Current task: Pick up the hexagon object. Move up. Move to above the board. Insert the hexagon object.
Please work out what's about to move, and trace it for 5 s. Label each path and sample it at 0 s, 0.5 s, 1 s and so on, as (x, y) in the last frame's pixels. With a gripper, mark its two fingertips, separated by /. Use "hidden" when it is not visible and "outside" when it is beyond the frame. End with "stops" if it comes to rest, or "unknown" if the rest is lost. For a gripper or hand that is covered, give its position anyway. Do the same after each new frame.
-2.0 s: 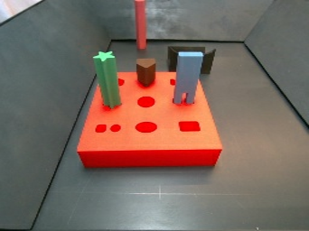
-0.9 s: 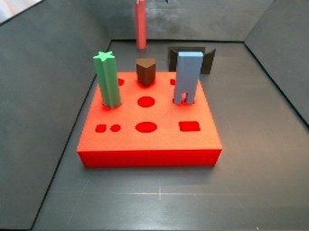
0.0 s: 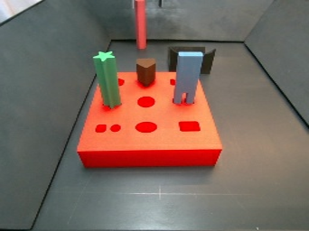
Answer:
red hexagonal peg: (141, 24) (141, 24) (141, 24) (138, 24) (137, 23) (137, 19) (136, 12) (127, 6) hidden (128, 0) (133, 3)
gripper: (159, 8)/(135, 9) (155, 12)/(132, 15) (151, 13)/(129, 15) (145, 14)/(135, 15) (143, 13)/(133, 14) (143, 9)/(133, 10) outside outside outside outside outside

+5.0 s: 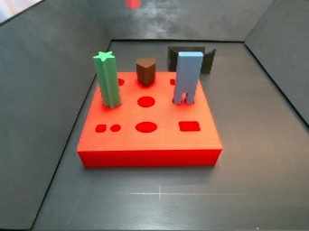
red hexagonal peg: (133, 3) (138, 7) (146, 12) (145, 16) (125, 21) (105, 27) (110, 39) (111, 45) (111, 45) (110, 45) (113, 51)
gripper: outside outside outside outside outside (114, 8)/(93, 8) (120, 25)/(100, 25) (121, 33)/(101, 33) (120, 33)/(101, 33) (120, 34)/(100, 34) (124, 38)/(105, 38)

